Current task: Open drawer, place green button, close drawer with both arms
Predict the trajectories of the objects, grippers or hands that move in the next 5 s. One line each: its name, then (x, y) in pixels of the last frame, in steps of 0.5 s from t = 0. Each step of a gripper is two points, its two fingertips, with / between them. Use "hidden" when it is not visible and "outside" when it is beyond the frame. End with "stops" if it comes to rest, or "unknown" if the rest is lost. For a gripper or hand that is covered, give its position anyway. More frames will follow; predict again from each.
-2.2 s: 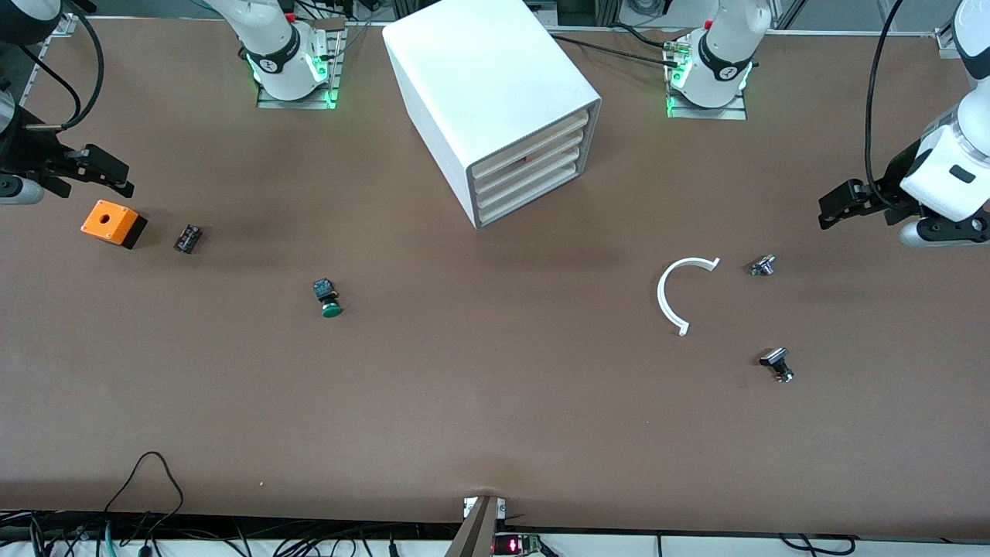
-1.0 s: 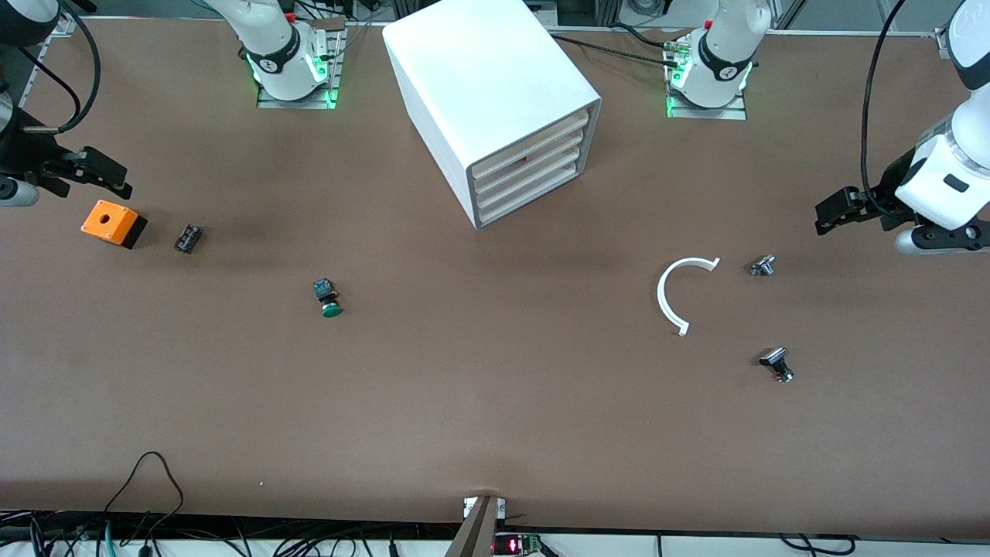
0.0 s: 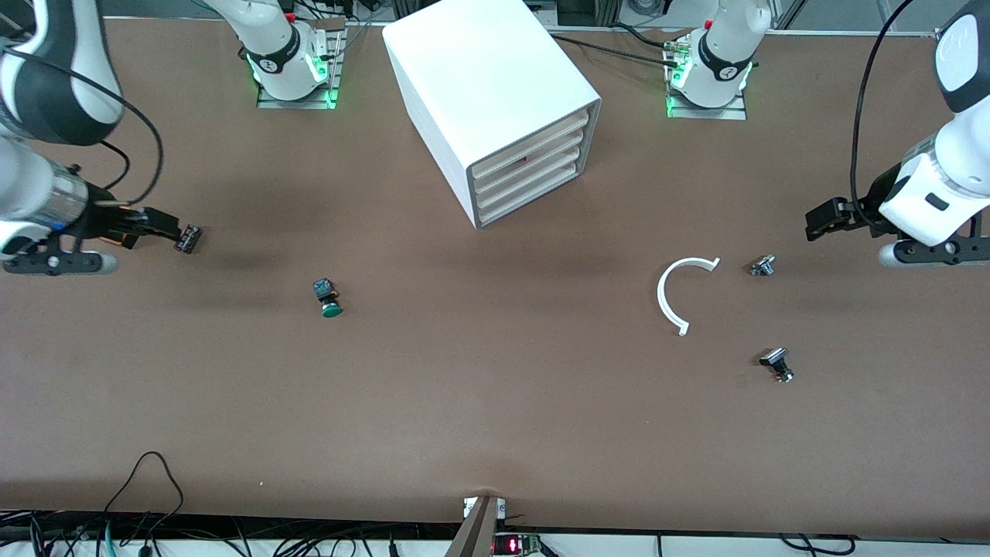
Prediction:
green push button: (326, 297) (326, 297) (326, 297) (326, 297) (326, 297) (326, 297) (326, 297) (326, 297) (321, 309) (315, 323) (350, 324)
white drawer: (500, 145) (500, 145) (500, 145) (500, 145) (500, 145) (500, 145) (500, 145) (500, 146) (526, 179) (546, 204) (551, 212)
robot's left gripper: (809, 235)/(867, 233) (741, 257)/(786, 255) (652, 254)/(686, 253) (599, 230)/(621, 231) (561, 207)/(580, 212) (540, 177)/(563, 184) (529, 169)/(548, 174) (529, 167)/(538, 170) (562, 211)/(567, 213) (581, 232)/(586, 234) (590, 247)/(612, 252)
robot's right gripper: (126, 237)/(179, 237) (168, 269)/(218, 267) (234, 282)/(280, 274) (279, 305)/(321, 292) (299, 305)/(338, 291) (302, 302)/(340, 288) (306, 303)/(340, 290) (315, 301)/(333, 294) (314, 312)/(332, 305) (304, 323)/(323, 315) (324, 337)/(343, 323)

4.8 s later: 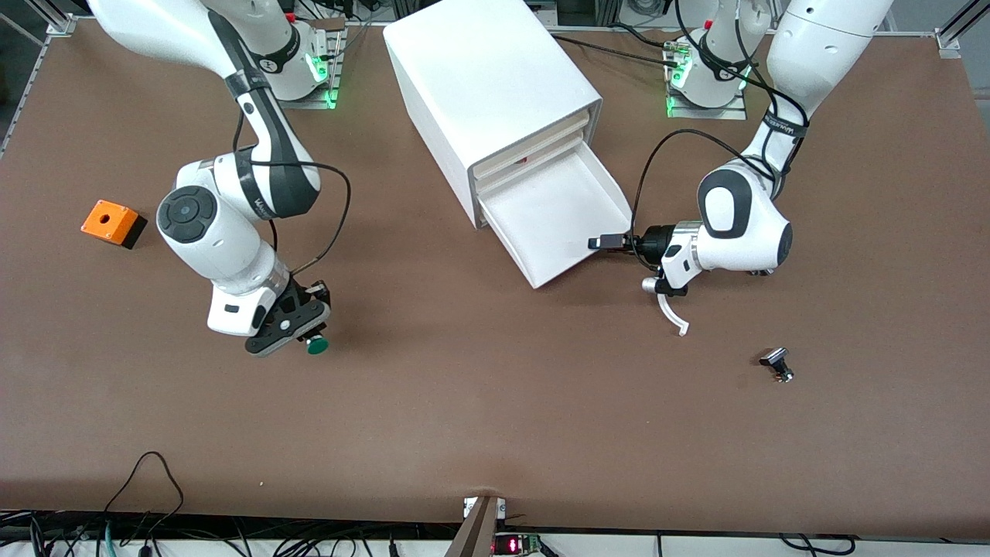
green push button: (312, 334) (411, 306) (468, 276) (525, 246) (558, 220) stops
robot's left gripper: (589, 245)/(605, 248) (620, 259)/(646, 268) (688, 270)/(724, 287) (775, 229)/(826, 249) (820, 206)/(883, 214) (824, 206)/(888, 207) (829, 207)/(892, 206) (823, 214)/(884, 214) (803, 228)/(859, 228) (728, 266)/(775, 264) (653, 286)/(692, 277)
robot's right gripper: (299, 337)/(319, 325) (399, 316)/(414, 298) (475, 279)/(483, 260) (533, 255)/(534, 236) (557, 228)/(554, 211) (556, 230)/(552, 214) (559, 235)/(556, 209) (554, 239)/(558, 201) (519, 253)/(540, 214) (435, 271)/(481, 246) (314, 289)/(369, 283)

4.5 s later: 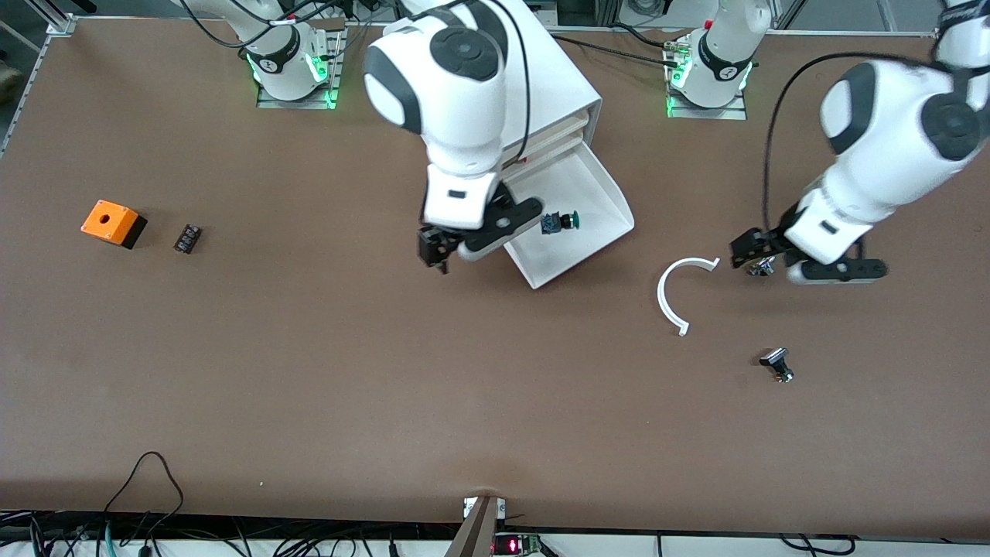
green push button: (558, 223) (558, 223) (558, 223) (554, 216) (541, 197) hidden hidden hidden hidden hidden hidden
white drawer: (551, 212) (551, 212) (551, 212) (546, 205) (532, 187) (515, 164) (500, 145) stops
robot's left gripper: (735, 264)/(783, 262) (656, 285)/(695, 277) (597, 277)/(630, 262) (588, 271)/(619, 253) (562, 250)/(591, 229) (547, 222)/(575, 197) (530, 203)/(557, 177) (562, 237)/(585, 207) (625, 262)/(645, 226) (713, 252)/(747, 223) (806, 245)/(857, 235)
robot's right gripper: (443, 269)/(487, 243) (320, 288)/(375, 280) (192, 295)/(250, 310) (86, 261)/(134, 283) (36, 235)/(97, 243) (51, 236)/(111, 241) (58, 216)/(117, 221) stops

